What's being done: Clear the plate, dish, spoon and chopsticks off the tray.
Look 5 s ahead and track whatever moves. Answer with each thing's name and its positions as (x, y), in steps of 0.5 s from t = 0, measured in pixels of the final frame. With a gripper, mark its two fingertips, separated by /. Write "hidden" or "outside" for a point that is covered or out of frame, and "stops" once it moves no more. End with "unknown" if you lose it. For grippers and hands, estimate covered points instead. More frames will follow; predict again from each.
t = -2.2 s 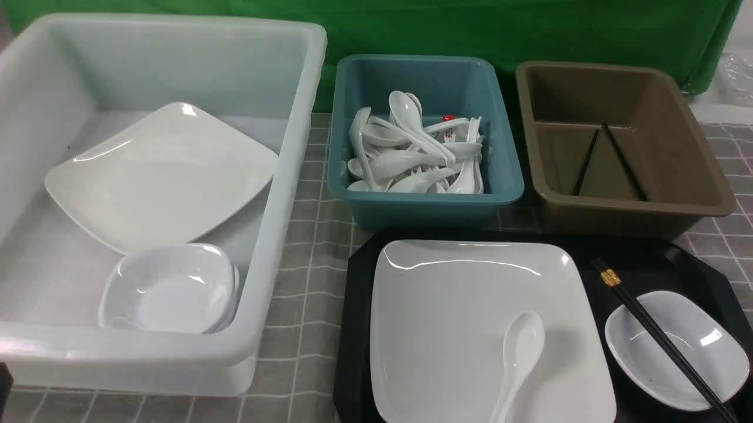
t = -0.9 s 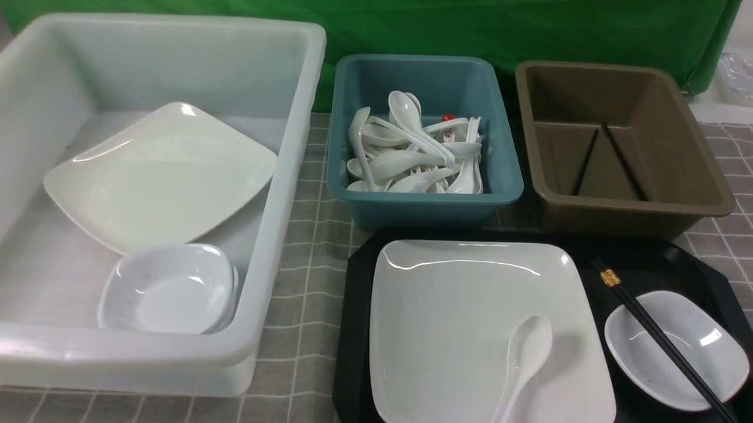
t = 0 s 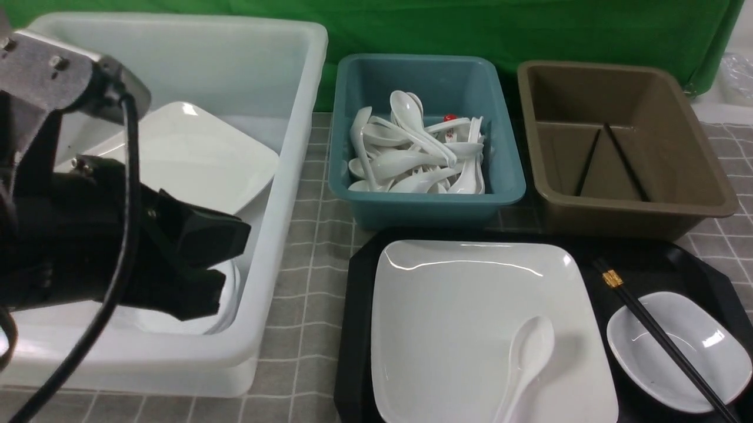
small white dish: (676, 350) (676, 350) (676, 350) (676, 350) (676, 350) (676, 350) (676, 350) (676, 350) (544, 290) (378, 214) (212, 139)
black chopstick with gold band: (665, 344) (665, 344) (665, 344) (668, 344) (640, 244) (584, 120) (574, 158) stops
black chopstick with gold band: (671, 342) (671, 342) (671, 342) (674, 341) (646, 243) (596, 121) (609, 161) (621, 162) hidden hidden hidden
robot's left gripper: (233, 234)/(234, 235) (224, 222)/(226, 223) (199, 236)/(200, 237) (200, 242)/(201, 243) (198, 187)/(199, 188) (187, 113)/(188, 114) (197, 148)/(198, 149) (198, 161)/(200, 163) (200, 166)/(203, 168) (201, 175)/(203, 177) outside
robot's right gripper: outside (716, 305)/(746, 297) (638, 318)/(677, 304) (636, 325)/(663, 317) (598, 263)/(606, 257) (604, 23)/(613, 25) (621, 71)/(648, 73) (627, 271)/(655, 247) (607, 380)/(636, 343) (622, 338)/(627, 333) (255, 90)/(261, 83)

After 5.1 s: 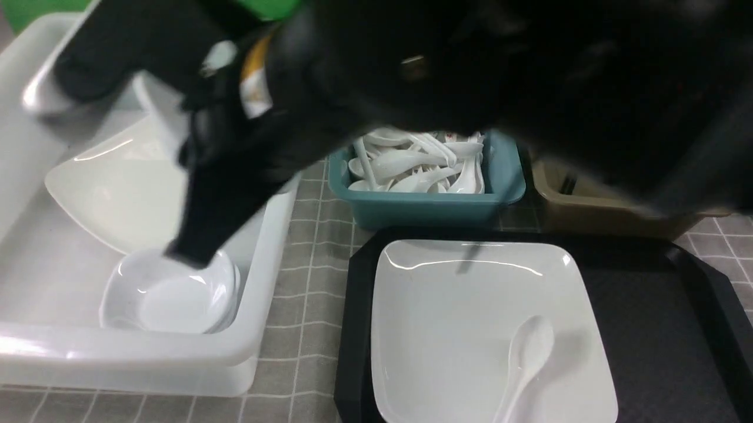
small white dish: (179, 123) (149, 239) (161, 282) (167, 284) stops
white soup spoon: (524, 367) (524, 367) hidden (524, 367) (524, 367) (509, 352) (495, 338) (446, 264) (373, 149) stops
robot's left gripper: outside outside outside (75, 244)/(78, 246) (411, 366)/(413, 368) (513, 392)/(545, 416) (502, 399)/(512, 406) (468, 107)/(479, 111) (398, 105)/(434, 125) (432, 414)/outside (414, 407)/outside
robot's right gripper: (165, 107)/(171, 99) (78, 241)/(83, 232) (88, 249)/(115, 192) (426, 145)/(435, 136) outside outside outside outside outside outside outside

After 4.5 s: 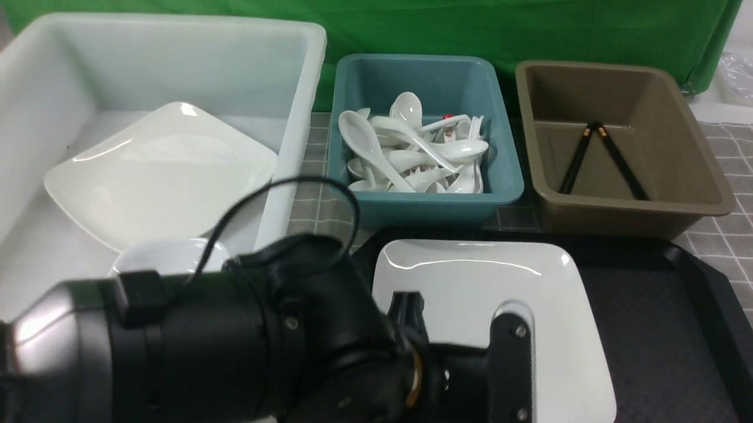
white square plate: (491, 335) (491, 335) (503, 351) (496, 299) (394, 54) (215, 100) (144, 133) (150, 147) (153, 158) stops
robot's left gripper: (432, 414)/outside (414, 407)/outside (417, 414)/outside (482, 420)/outside (233, 69)/(236, 74) (152, 110)/(154, 113) (178, 150)/(179, 153) (184, 180)/(185, 183) (182, 169)/(192, 209) (236, 101)/(244, 108) (135, 164)/(135, 164)

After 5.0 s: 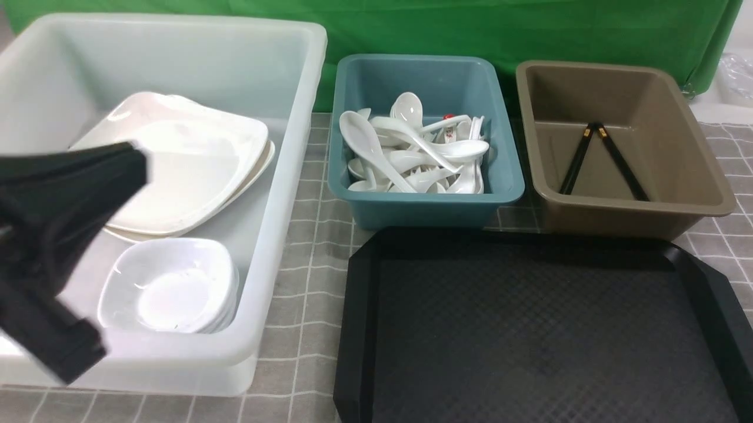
robot's left gripper: (135, 164)/(135, 164) (115, 248)/(115, 249) (147, 338)/(148, 338) (151, 355)/(151, 356) (151, 355)/(151, 355) (150, 354)/(151, 354) (111, 294)/(111, 294) outside outside (0, 380)/(1, 380) outside

